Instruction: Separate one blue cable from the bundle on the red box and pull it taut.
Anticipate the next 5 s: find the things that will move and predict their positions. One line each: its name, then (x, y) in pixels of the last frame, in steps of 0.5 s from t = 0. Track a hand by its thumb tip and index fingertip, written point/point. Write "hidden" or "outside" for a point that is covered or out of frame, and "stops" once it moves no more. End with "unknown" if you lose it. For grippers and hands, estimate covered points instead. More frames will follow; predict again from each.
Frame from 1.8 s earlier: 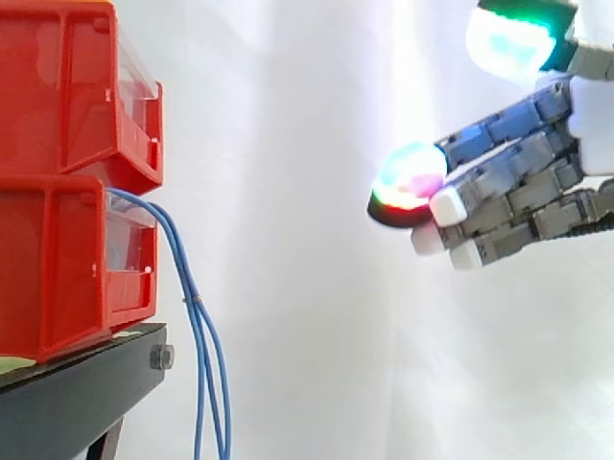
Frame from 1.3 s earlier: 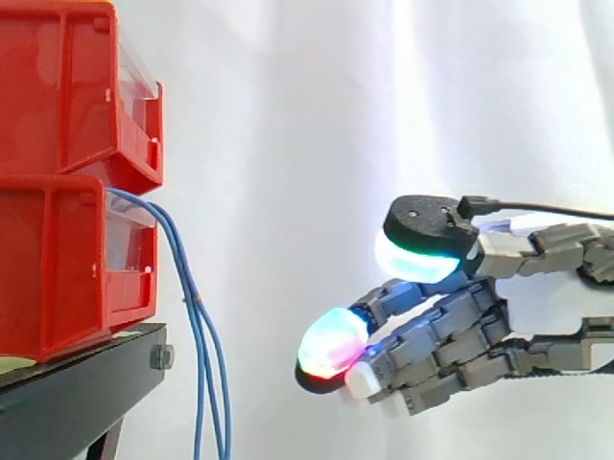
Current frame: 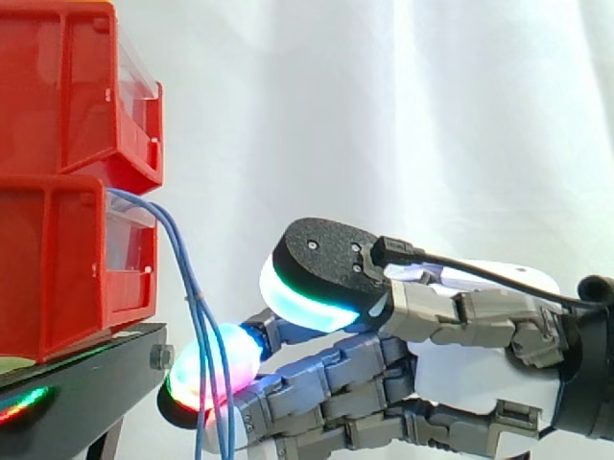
blue cable: (201, 303) (212, 298) (230, 288) (269, 263) (284, 248) (299, 233) (314, 220) (330, 219) (323, 222) (321, 222) (330, 228)
blue cable: (191, 299) (198, 293) (211, 282) (243, 258) (257, 244) (271, 230) (283, 218) (286, 216) (282, 217) (279, 217) (277, 220)
blue cable: (197, 302) (205, 296) (220, 287) (257, 265) (268, 250) (280, 235) (290, 222) (296, 221) stops
five-fingered robot hand: (280, 297)/(206, 358) (252, 291)/(195, 333) (236, 273)/(194, 305) (262, 220)/(228, 268) (266, 201)/(236, 244) (269, 182)/(245, 219) (272, 165)/(252, 198) (271, 155)/(254, 194) (273, 163)/(253, 197) (270, 161)/(254, 200) (267, 162)/(253, 202)

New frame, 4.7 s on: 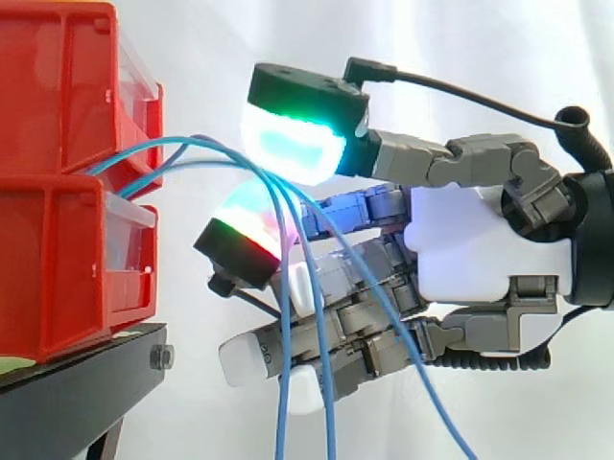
blue cable: (325, 220) (334, 233) (347, 238) (361, 243) (344, 233) (328, 223) (324, 219) (324, 217) (319, 218) (310, 222) (302, 225)
blue cable: (280, 217) (275, 222) (234, 258) (193, 293) (185, 293) (178, 293) (177, 293) (177, 293) (178, 293) stops
blue cable: (297, 222) (296, 224) (299, 225) (301, 226) (306, 224) (310, 223) (314, 222) (318, 221) (315, 221) (307, 223) (300, 225)
five-fingered robot hand: (267, 155)/(255, 199) (267, 167)/(251, 203) (269, 168)/(254, 203) (271, 169)/(257, 203) (271, 170)/(261, 202) (271, 172)/(264, 201) (273, 170)/(266, 201) (275, 168)/(268, 201) (276, 170)/(265, 202) (275, 174)/(260, 204) (277, 182)/(254, 205)

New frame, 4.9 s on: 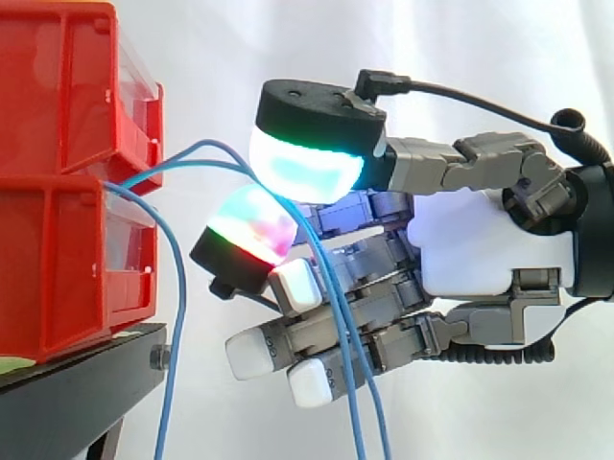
blue cable: (303, 224) (297, 230) (301, 220) (310, 222) (314, 221) (321, 228) (340, 264) (344, 279) (370, 255) (376, 233) (381, 227)
blue cable: (301, 224) (295, 226) (297, 222) (277, 232) (246, 248) (236, 257) (232, 272) (224, 278) (232, 273) (235, 262) (221, 265)
five-fingered robot hand: (274, 178)/(255, 205) (286, 197)/(251, 203) (276, 180)/(253, 203) (280, 178)/(255, 199) (279, 172)/(257, 196) (279, 178)/(265, 203) (293, 225)/(283, 247) (320, 263)/(311, 282) (355, 242)/(346, 264) (362, 216)/(351, 240) (354, 201)/(347, 231)

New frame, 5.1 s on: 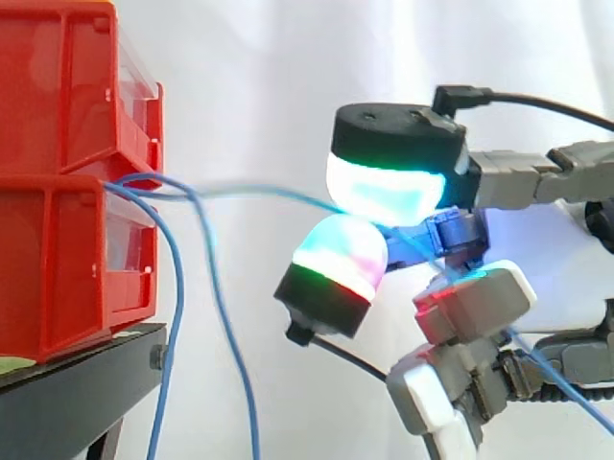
blue cable: (384, 230) (393, 213) (391, 197) (387, 194) (383, 192) (375, 210) (365, 258) stops
blue cable: (214, 270) (179, 291) (153, 301) (158, 298) (164, 295) (179, 292) (206, 287) stops
five-fingered robot hand: (351, 201)/(345, 234) (347, 186)/(347, 211) (353, 159)/(353, 205) (369, 165)/(370, 208) (384, 171)/(387, 211) (407, 198)/(412, 235) (437, 253)/(445, 287) stops

